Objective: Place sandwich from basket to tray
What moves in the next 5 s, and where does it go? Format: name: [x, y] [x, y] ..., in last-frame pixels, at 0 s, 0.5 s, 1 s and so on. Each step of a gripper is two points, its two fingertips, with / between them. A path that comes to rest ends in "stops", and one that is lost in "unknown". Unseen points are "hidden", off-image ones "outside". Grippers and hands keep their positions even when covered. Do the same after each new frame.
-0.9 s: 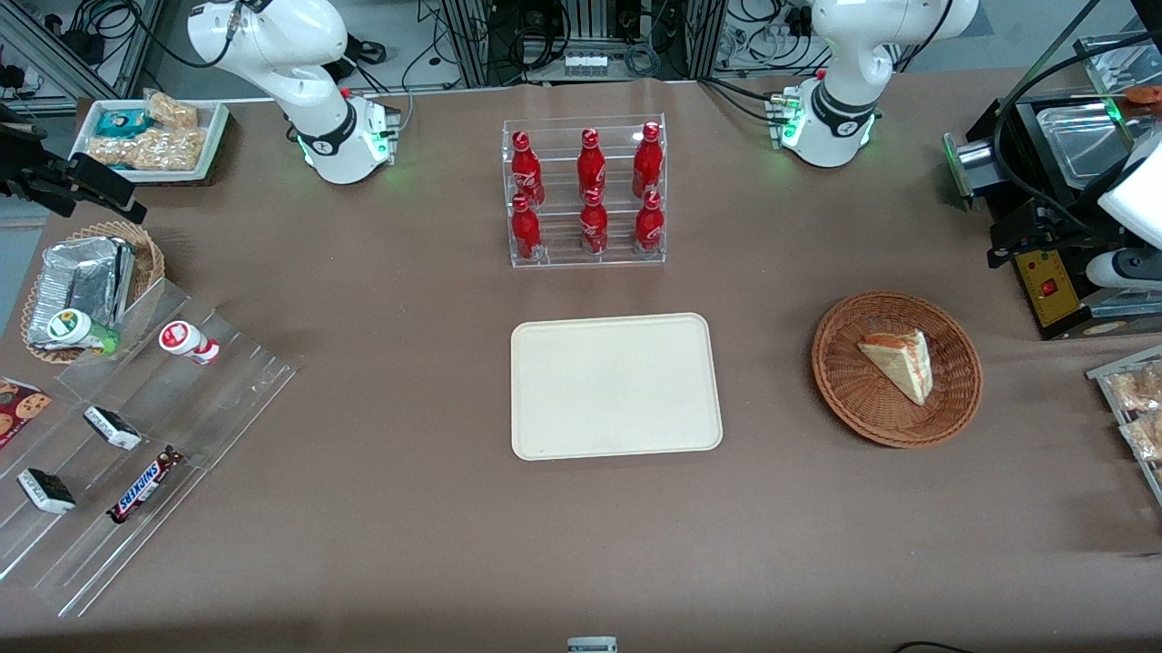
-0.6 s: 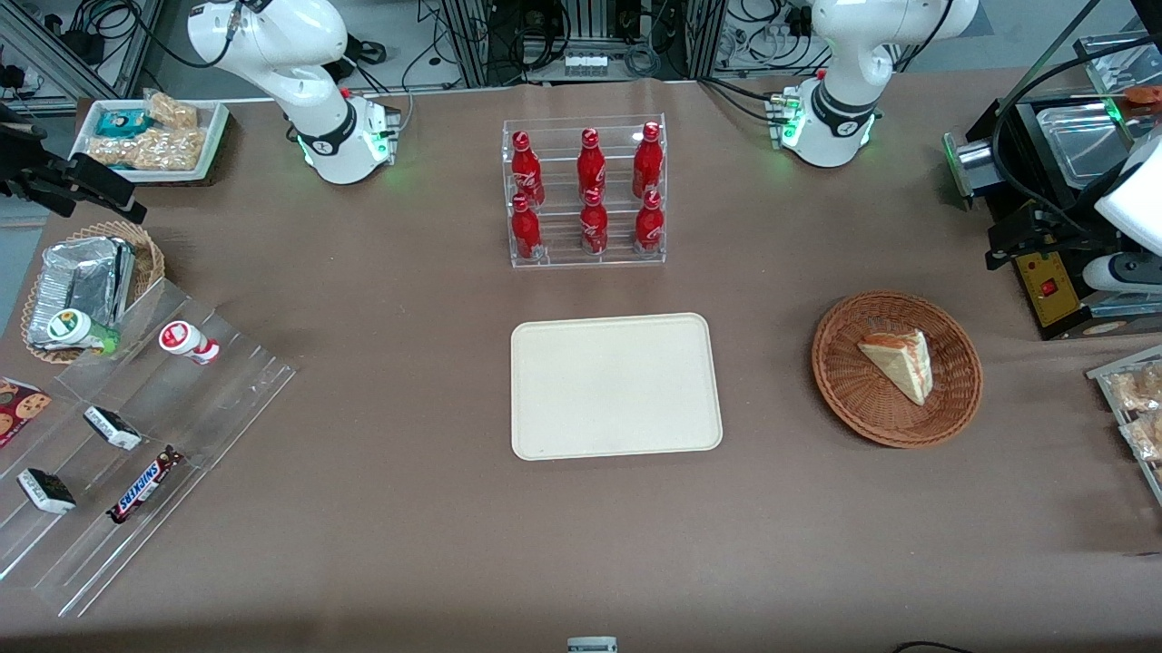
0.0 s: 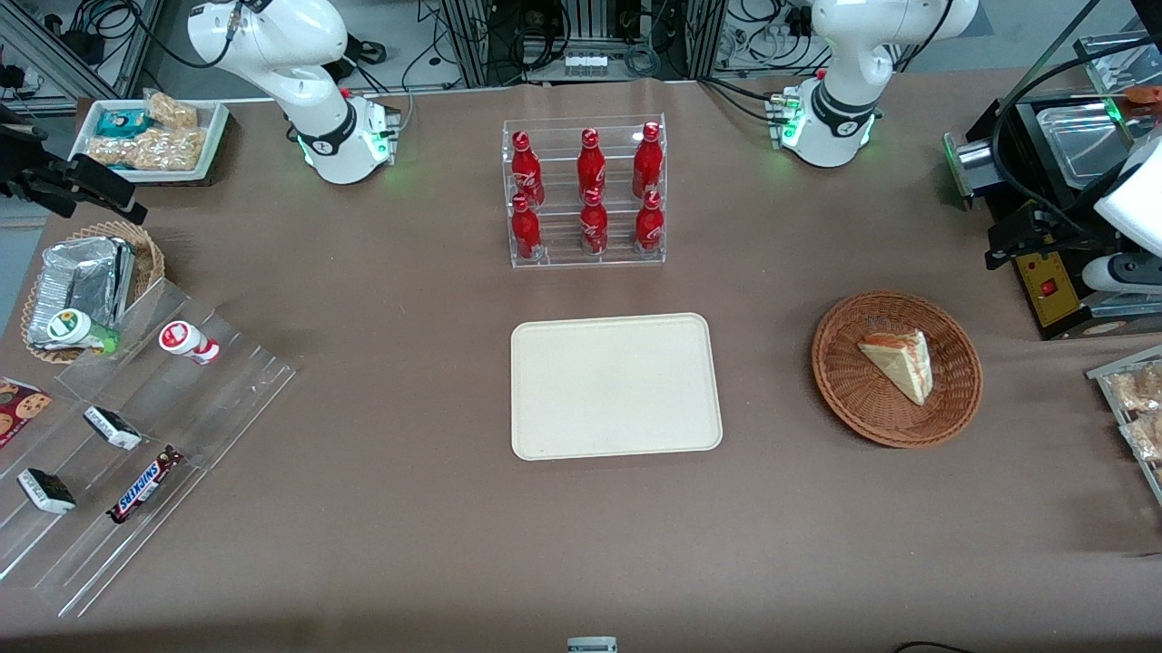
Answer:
triangular sandwich: [902, 363] [902, 363] [902, 363] [902, 363] [902, 363] [902, 363] [905, 372] [807, 386] [691, 401] [640, 397] [619, 387]
gripper: [990, 263]/[1069, 268] [960, 279]/[1030, 283] [921, 340]/[982, 341] [921, 353]/[971, 334] [912, 375]/[939, 335] [892, 363]/[910, 329] [905, 360]/[914, 347] [810, 371]/[816, 365] [678, 380]/[685, 376] [635, 364]/[642, 362] [609, 359]/[616, 356]

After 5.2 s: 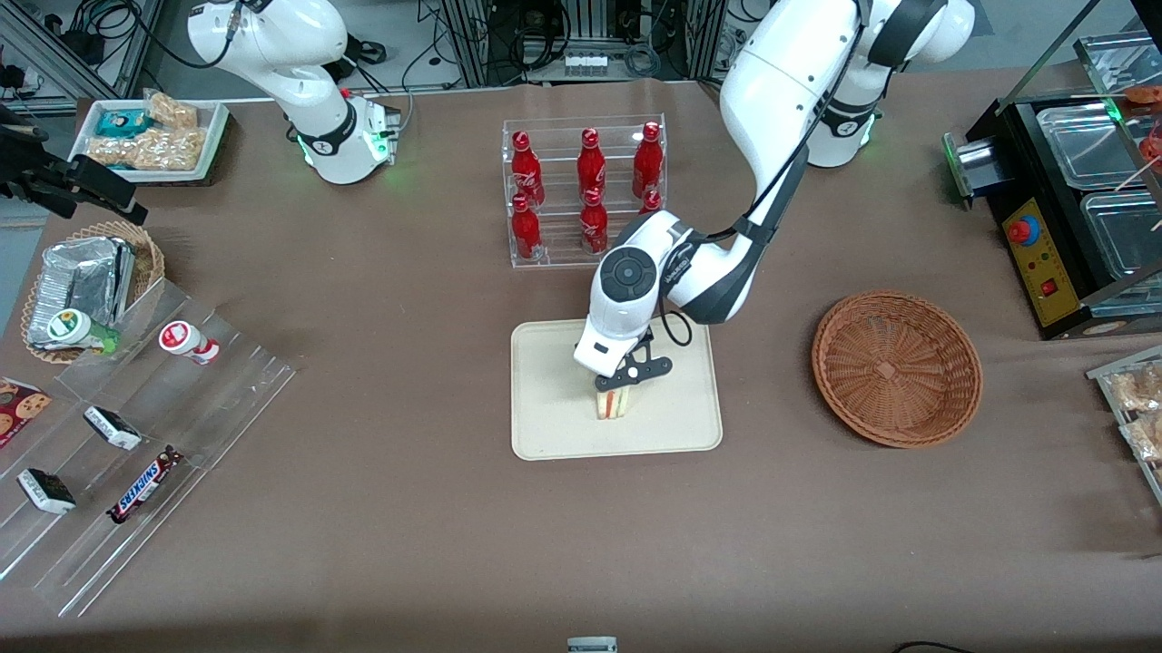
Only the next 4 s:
gripper: [606, 359]/[615, 357] [580, 360]/[622, 349] [618, 350]/[673, 332] [757, 371]/[813, 349] [877, 338]/[940, 326] [969, 297]/[1040, 296] [973, 277]/[1048, 283] [971, 280]/[1045, 285] [971, 294]/[1045, 300]

